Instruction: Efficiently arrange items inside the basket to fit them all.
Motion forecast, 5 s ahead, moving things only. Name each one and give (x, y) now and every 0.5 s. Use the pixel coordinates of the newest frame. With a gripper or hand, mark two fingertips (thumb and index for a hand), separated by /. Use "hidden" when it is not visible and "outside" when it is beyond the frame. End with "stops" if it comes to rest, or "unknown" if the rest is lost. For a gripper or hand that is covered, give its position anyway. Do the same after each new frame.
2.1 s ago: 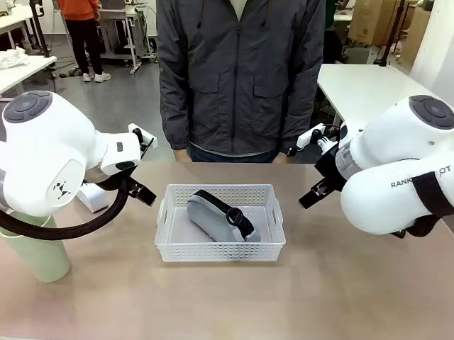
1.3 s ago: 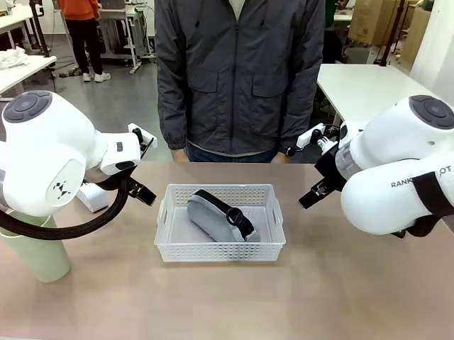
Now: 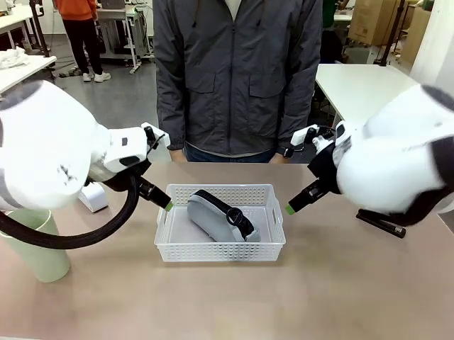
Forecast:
gray pencil case with black zipper: (223, 218) (223, 218) (223, 218) (229, 218) (244, 217) (255, 217) stops
hand on the left: (188, 167)/(183, 177) (194, 157)/(191, 167) (203, 162)/(201, 175) (214, 190)/(209, 207) (233, 191)/(229, 204) (246, 183)/(243, 195) (228, 161)/(223, 172) (201, 163)/(197, 174) (189, 165)/(184, 175) (184, 166)/(179, 177) (185, 165)/(180, 176)
hand on the right: (267, 168)/(272, 178) (258, 157)/(261, 166) (240, 171)/(249, 177) (225, 211)/(242, 214) (242, 209)/(257, 214) (256, 199)/(269, 208) (271, 170)/(279, 184) (280, 166)/(284, 177) (270, 165)/(274, 176) stops
robot's left gripper: (165, 208)/(142, 193) (131, 174)/(121, 173) (4, 136)/(17, 159) outside outside/(3, 147) outside/(1, 148) outside/(2, 148) outside/(6, 152) (55, 123)/(27, 144) (83, 151)/(49, 155) (87, 171)/(54, 174)
robot's right gripper: (313, 194)/(291, 209) (352, 159)/(343, 155) outside outside stops

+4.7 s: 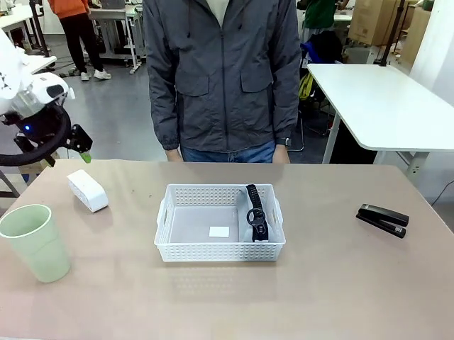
hand on the left: (184, 166)/(179, 177) (186, 164)/(181, 175) (196, 163)/(191, 173) (200, 161)/(195, 172) (201, 161)/(196, 171) stops
robot's left gripper: (87, 161)/(54, 164) (87, 170)/(53, 174) (88, 170)/(56, 175) (105, 173)/(70, 188) (111, 155)/(84, 175) (105, 167)/(75, 184) (100, 171)/(72, 188) (92, 173)/(62, 189) (95, 179)/(66, 195) (97, 188)/(67, 202) (95, 191)/(70, 203)

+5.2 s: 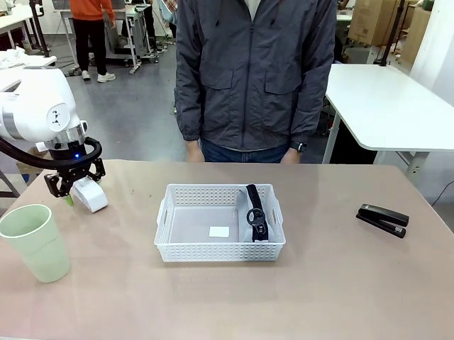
white digital clock: (87, 191) (87, 191) (75, 165) (66, 144) (67, 143) (69, 143) (110, 159) (161, 179) (191, 197) (201, 214) (207, 221)
robot's left gripper: (89, 198)/(79, 203) (85, 199)/(84, 200) (95, 190)/(79, 199) (81, 138)/(63, 146) (79, 144)/(68, 146) (84, 151)/(74, 152) (85, 152)/(75, 153) (166, 184)/(153, 179) (203, 207)/(191, 197) (213, 223)/(202, 213) (215, 235)/(205, 224)

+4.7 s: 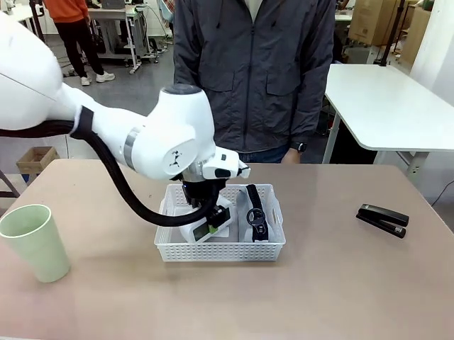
white digital clock: (206, 220) (207, 222) (209, 224) (209, 223) (209, 223) (210, 225) (225, 222) (232, 221) stops
hand on the left: outside outside outside outside (209, 151)/(207, 158) (202, 193)/(194, 211) (204, 201)/(208, 220) (203, 168)/(203, 179) (186, 158)/(181, 167) (179, 166)/(175, 177) (183, 166)/(179, 177)
hand on the right: (280, 165)/(284, 176) (279, 165)/(284, 176) (277, 164)/(281, 175) (269, 160)/(272, 169) (257, 148)/(259, 157) (215, 173)/(218, 195) (209, 174)/(219, 198) (235, 156)/(240, 172) (257, 158)/(259, 169) (264, 165)/(268, 177) (268, 166)/(272, 177)
robot's left gripper: (214, 231)/(203, 221) (216, 236)/(204, 222) (218, 238)/(201, 220) (219, 225)/(200, 203) (132, 159)/(125, 146) (46, 142)/(49, 153) (32, 136)/(43, 161) (37, 134)/(46, 157) stops
robot's right gripper: outside outside outside outside outside outside outside outside outside outside outside/(453, 169)

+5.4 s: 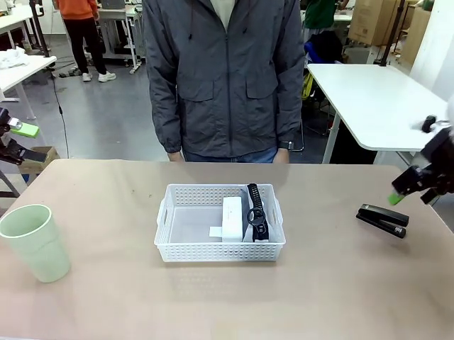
hand on the left: (187, 166)/(182, 177) (198, 167)/(193, 178) (210, 168)/(205, 178) (202, 167)/(197, 178) (185, 167)/(180, 178) (181, 168)/(176, 178) (186, 166)/(181, 177) (189, 166)/(184, 176) stops
hand on the right: (272, 166)/(276, 177) (284, 168)/(288, 179) (299, 170)/(302, 180) (294, 171)/(298, 181) (275, 170)/(280, 180) (270, 168)/(274, 178) (271, 168)/(275, 178) (275, 169)/(279, 179) stops
robot's right gripper: (424, 200)/(394, 199) (430, 211)/(396, 215) (425, 214)/(393, 219) (403, 207)/(388, 226) (399, 198)/(389, 217) (394, 197)/(384, 216) (384, 207)/(374, 225) (381, 210)/(371, 227) (377, 220)/(375, 225) (379, 215)/(375, 223) (380, 214)/(377, 221)

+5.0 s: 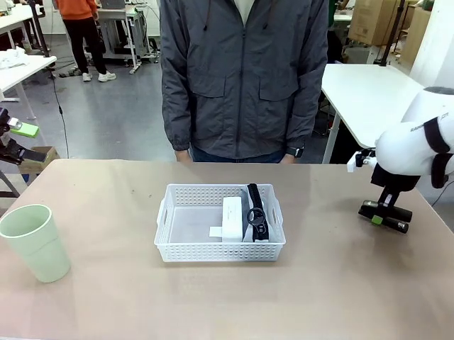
black stapler: (386, 216) (393, 214) (395, 213) (370, 202) (327, 185) (272, 170) (227, 174) (200, 187) (199, 199) (197, 199) (196, 212)
robot's right gripper: (380, 214)/(377, 221) (392, 212)/(386, 218) (387, 214)/(377, 215) (387, 218)/(377, 219) (347, 189)/(336, 193) (267, 166)/(255, 171) (231, 174)/(221, 181) (205, 189)/(195, 195) (205, 202)/(195, 208) (201, 199)/(191, 205) (197, 207)/(187, 213)

